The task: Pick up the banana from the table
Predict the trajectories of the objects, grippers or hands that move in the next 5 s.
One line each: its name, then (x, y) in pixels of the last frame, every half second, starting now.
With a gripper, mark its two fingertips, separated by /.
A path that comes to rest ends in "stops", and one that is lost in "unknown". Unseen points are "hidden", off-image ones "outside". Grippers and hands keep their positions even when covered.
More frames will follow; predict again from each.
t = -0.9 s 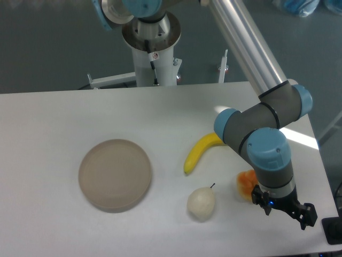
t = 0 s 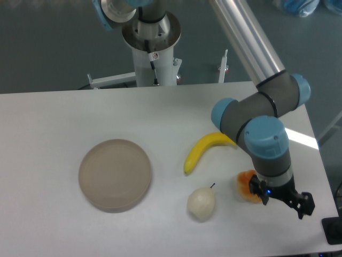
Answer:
yellow banana: (205, 147) (205, 147) (205, 147) (205, 147) (205, 147) (205, 147) (205, 147) (203, 145) (212, 144) (231, 144) (252, 148)
gripper: (302, 217)/(269, 204) (282, 168)/(251, 155) (252, 151)/(226, 137) (226, 160)/(202, 145) (212, 151)/(190, 137) (211, 150)/(189, 136) (209, 150)/(188, 136) (201, 147)/(193, 142) (204, 148)/(198, 143) (227, 147)/(220, 144) (249, 154)/(241, 151)

